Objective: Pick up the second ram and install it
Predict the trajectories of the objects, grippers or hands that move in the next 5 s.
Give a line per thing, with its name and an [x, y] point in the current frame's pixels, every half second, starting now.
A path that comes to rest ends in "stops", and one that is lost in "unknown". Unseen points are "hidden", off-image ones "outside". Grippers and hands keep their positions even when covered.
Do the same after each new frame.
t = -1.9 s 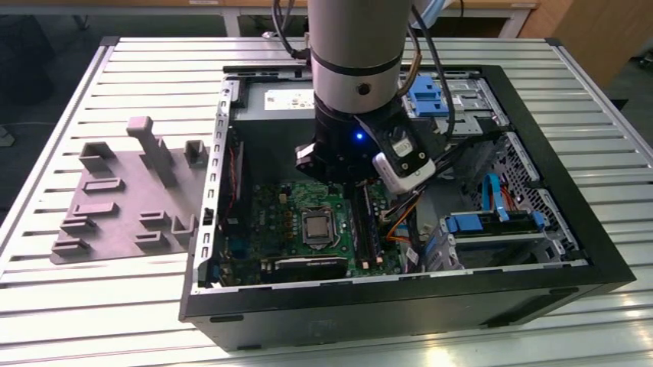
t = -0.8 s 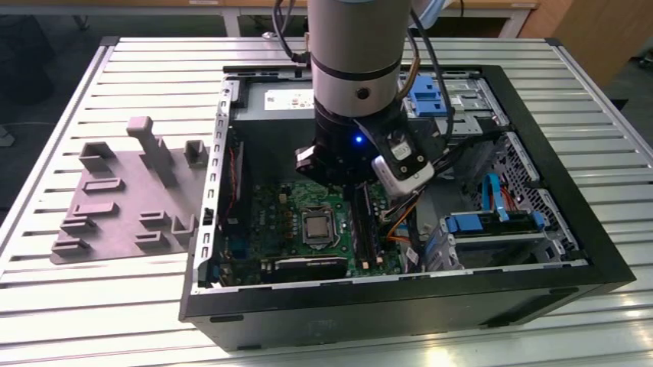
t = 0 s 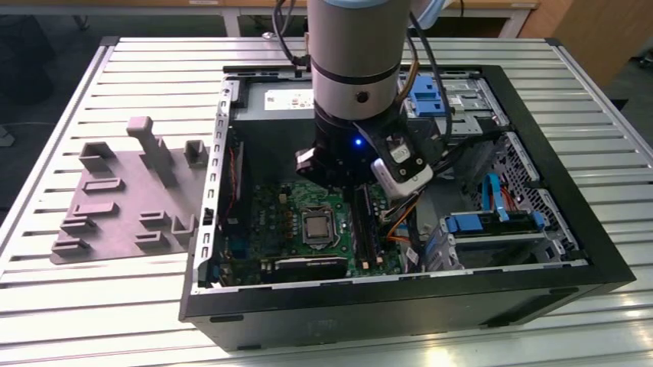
RAM stick: [349, 209] [349, 210] [350, 211] [350, 212] [352, 213] [353, 214] [354, 214] [356, 216] stops

